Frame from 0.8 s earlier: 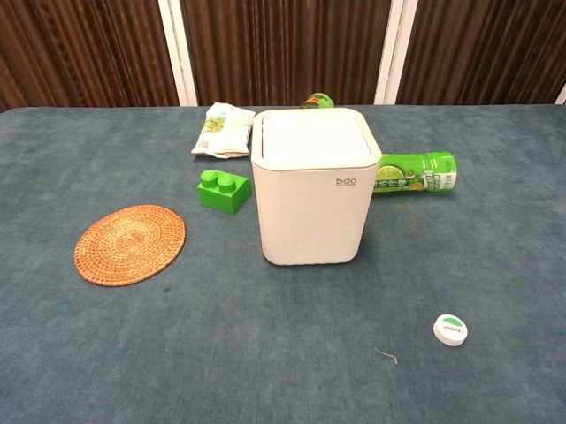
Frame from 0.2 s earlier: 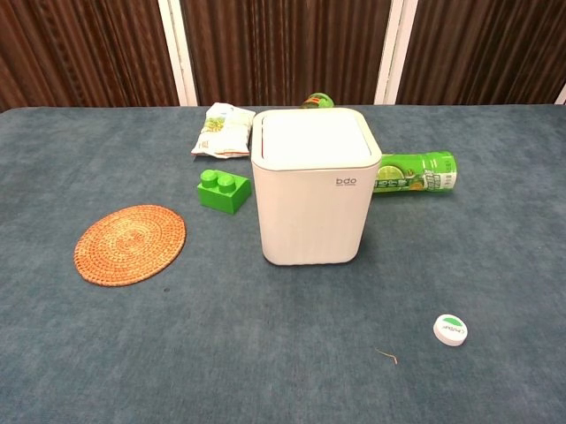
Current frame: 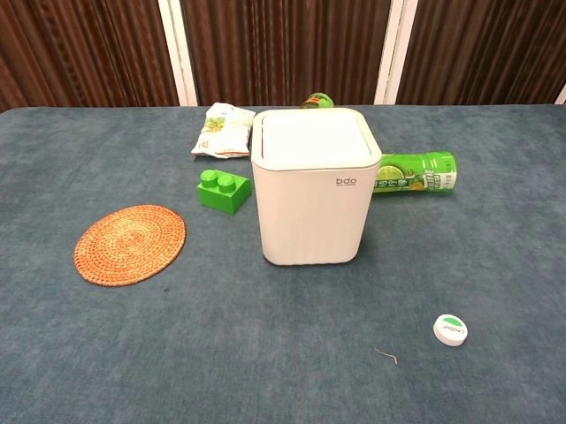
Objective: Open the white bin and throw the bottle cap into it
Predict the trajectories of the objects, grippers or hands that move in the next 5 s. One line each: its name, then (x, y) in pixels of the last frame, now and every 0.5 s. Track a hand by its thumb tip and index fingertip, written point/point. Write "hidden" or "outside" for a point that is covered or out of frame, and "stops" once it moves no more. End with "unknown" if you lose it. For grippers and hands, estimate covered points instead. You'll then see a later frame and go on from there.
white bin lid: (314, 138) (314, 138) (314, 138) (314, 138) (314, 139) (314, 139) (315, 137) (311, 105) (309, 91) stops
robot hand: outside outside (564, 99)/(521, 89) (485, 128)/(421, 110) (416, 156)/(357, 140) (400, 163)/(343, 145) (404, 159)/(346, 140) (509, 154)/(440, 134) (564, 216)/(503, 185) (532, 293)/(485, 251) (490, 336)/(445, 292)

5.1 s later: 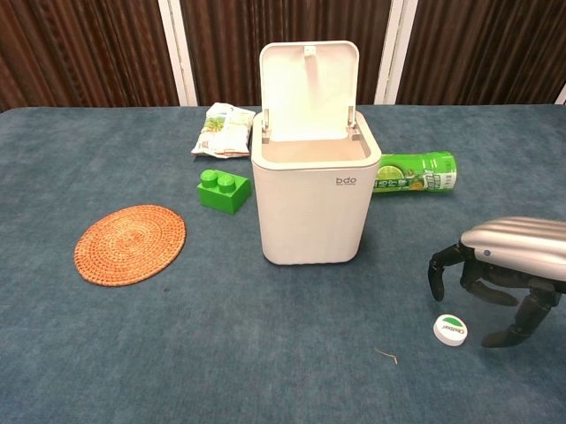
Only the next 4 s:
white and green bottle cap: (450, 329) (450, 329) (457, 330) (450, 259) (403, 145) (350, 116) hidden hidden hidden
robot hand: (484, 343)/(439, 299) (471, 351)/(432, 311) (467, 346)/(447, 316) (459, 279)/(441, 241) (410, 166)/(396, 125) (355, 133)/(346, 97) (350, 126)/(314, 47) outside outside

